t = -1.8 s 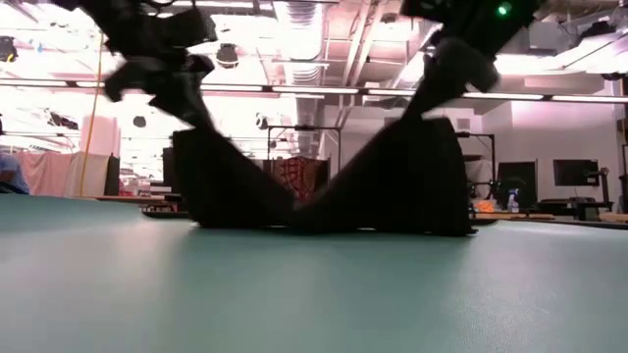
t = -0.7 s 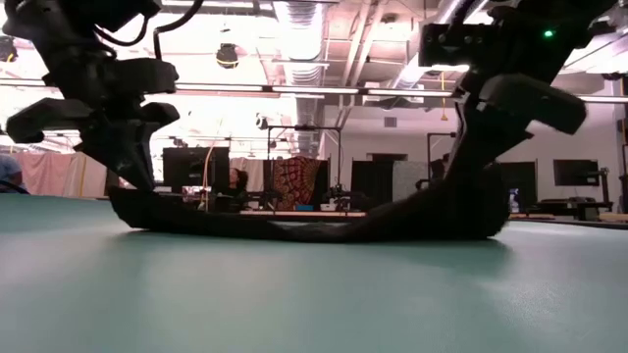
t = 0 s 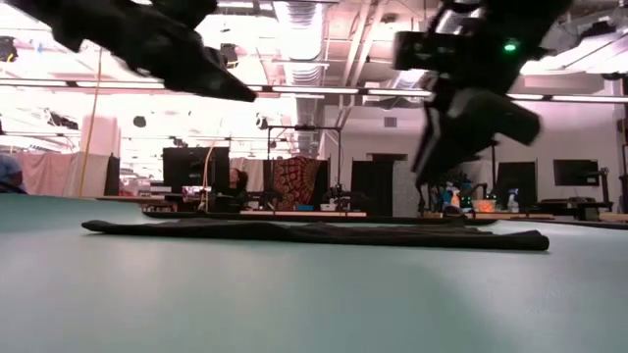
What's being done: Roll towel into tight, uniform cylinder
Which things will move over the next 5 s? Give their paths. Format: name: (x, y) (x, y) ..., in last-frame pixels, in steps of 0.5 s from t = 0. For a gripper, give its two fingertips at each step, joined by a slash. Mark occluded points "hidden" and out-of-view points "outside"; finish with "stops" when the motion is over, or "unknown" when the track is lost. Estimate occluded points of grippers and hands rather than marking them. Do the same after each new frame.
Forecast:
black towel: (316, 234) (316, 234) (316, 234) (316, 234) (316, 234) (316, 234) (311, 234) (303, 234) stops
robot's left gripper: (255, 96)/(251, 95) (255, 113)/(254, 107) (251, 120)/(253, 117) (238, 142)/(240, 138) (237, 144)/(239, 140) (236, 144)/(238, 140) (221, 166)/(223, 163) (178, 199)/(179, 198) (142, 223)/(142, 223) (222, 163)/(222, 163) (191, 212)/(191, 212)
robot's right gripper: (412, 188)/(408, 176) (328, 166)/(320, 157) (328, 187)/(318, 179) (325, 209)/(313, 199) (320, 225)/(306, 216) (325, 237)/(311, 229) (305, 223)/(296, 215) (302, 196)/(294, 189) (317, 187)/(310, 182) (324, 186)/(319, 182) (325, 186)/(325, 186)

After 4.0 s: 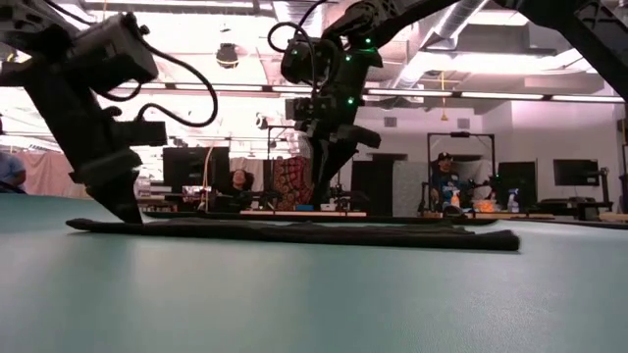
black towel: (299, 234) (299, 234) (299, 234) (298, 234) (340, 239) (337, 243) (323, 247) (314, 249) (314, 249) (288, 249) (225, 246)
robot's left gripper: (142, 223)/(142, 223) (222, 163)/(222, 163) (191, 212)/(191, 212) (185, 223)/(185, 223) (184, 224)/(184, 224) (195, 220)/(195, 220) (247, 156)/(247, 156) (237, 157)/(237, 157) (271, 206)/(271, 206) (207, 274)/(207, 274) (137, 203)/(137, 203)
robot's right gripper: (317, 187)/(310, 182) (324, 186)/(319, 182) (325, 186)/(325, 186) (396, 224)/(396, 224) (458, 248)/(458, 248) (353, 196)/(353, 196) (291, 152)/(291, 152) (311, 103)/(311, 103) (356, 45)/(356, 45) (361, 41)/(361, 41) (280, 66)/(280, 66)

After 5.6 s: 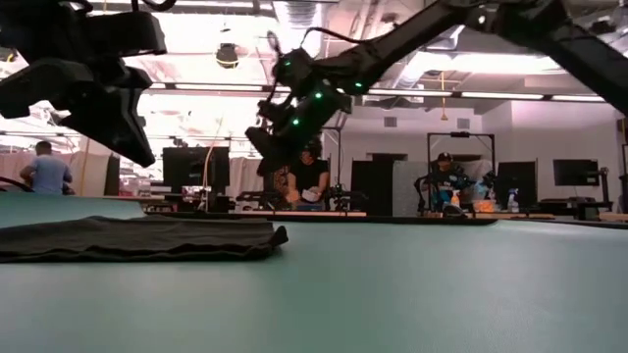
black towel: (139, 240) (139, 240) (150, 240) (163, 239) (169, 239) (180, 240) (206, 242) (233, 245) stops
robot's left gripper: (154, 161)/(154, 161) (151, 160)/(151, 160) (152, 159)/(152, 159) (164, 152)/(164, 152) (131, 188)/(131, 188) (101, 234)/(101, 234) (144, 249)/(144, 249) (165, 121)/(163, 121) outside outside outside
robot's right gripper: (255, 172)/(255, 172) (244, 215)/(244, 215) (280, 227)/(280, 227) (338, 216)/(338, 216) (343, 101)/(343, 101) (399, 95)/(400, 95) (394, 68)/(394, 68) (426, 1)/(429, 3) outside/(496, 3) (515, 30)/(517, 43) outside

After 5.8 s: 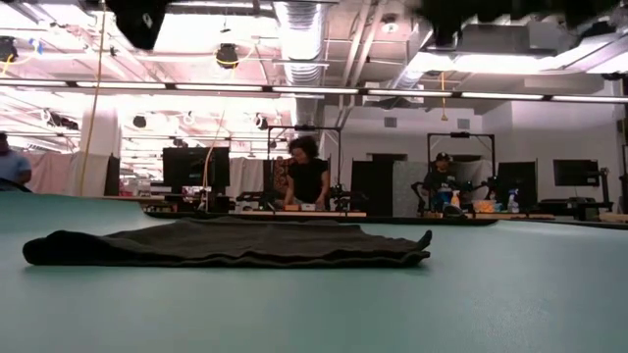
black towel: (233, 245) (233, 245) (233, 245) (233, 245) (233, 245) (224, 244) (222, 244) (221, 244) (241, 237) (273, 228) (282, 228)
robot's left gripper: outside (214, 91)/(202, 83) (180, 97)/(131, 84) (129, 179)/(64, 197) (123, 205)/(58, 229) (98, 219)/(24, 251) (95, 230)/(24, 263) (67, 260)/(31, 275) (97, 236)/(96, 236) (136, 177)/(136, 177) (175, 190)/(175, 190)
robot's right gripper: outside/(403, 10) (423, 116)/(397, 122) (402, 154)/(359, 147) (381, 179)/(324, 162) (393, 220)/(329, 201) (399, 236)/(335, 213) (408, 320)/(337, 280) (381, 334)/(345, 305) (357, 289)/(355, 288) (389, 204)/(388, 204) (380, 212)/(379, 212)

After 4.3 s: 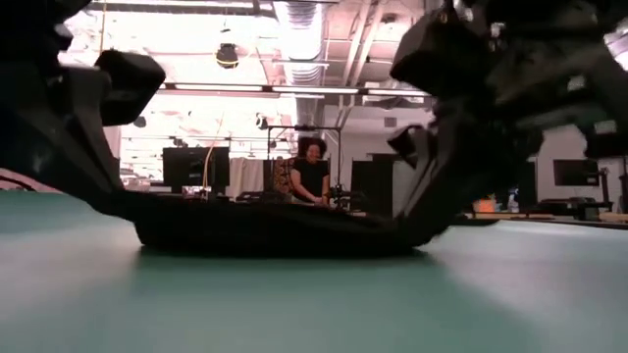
black towel: (270, 228) (279, 228) (288, 228) (290, 228) (290, 229) (292, 231) (296, 234) (312, 232) (313, 233) (311, 234) (308, 236)
robot's left gripper: (120, 193)/(120, 193) (172, 178)/(171, 178) (176, 199)/(176, 199) (191, 217)/(191, 217) (199, 177)/(195, 180) (205, 150)/(202, 151) (215, 229)/(215, 229) (206, 255)/(206, 255) (199, 263)/(199, 263) stops
robot's right gripper: (391, 237)/(390, 237) (378, 188)/(377, 188) (376, 219)/(376, 219) (380, 254)/(380, 254) (382, 266)/(382, 265) (380, 265)/(380, 265) (379, 265)/(378, 264) (383, 226)/(381, 223) (411, 184)/(397, 180) (406, 175)/(383, 167) (420, 259)/(386, 236)

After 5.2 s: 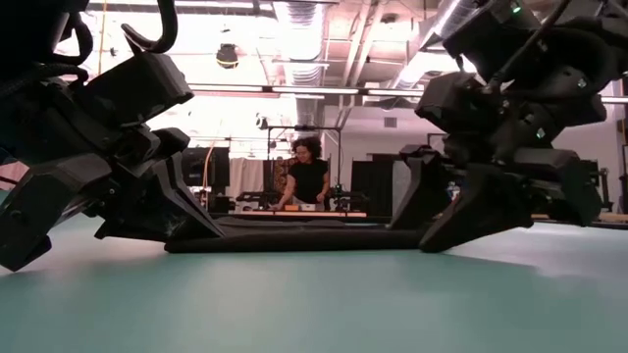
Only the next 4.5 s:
black towel: (306, 236) (306, 236) (306, 236) (306, 236) (305, 234) (304, 230) (299, 231) (281, 225) (276, 225) (272, 225)
robot's left gripper: (199, 264)/(199, 264) (197, 266)/(197, 266) (195, 268)/(195, 268) (219, 199)/(219, 199) (206, 217)/(206, 217) (195, 252)/(195, 252) (171, 281)/(171, 281) (154, 274)/(154, 274) (150, 262)/(150, 262) (139, 268)/(139, 268)
robot's right gripper: (419, 285)/(389, 261) (426, 295)/(399, 270) (417, 289)/(407, 277) (414, 278)/(414, 278) (399, 259)/(399, 258) (395, 222)/(395, 222) (396, 227)/(396, 228) (382, 221)/(383, 223) (374, 212)/(374, 214) (357, 215)/(358, 216)

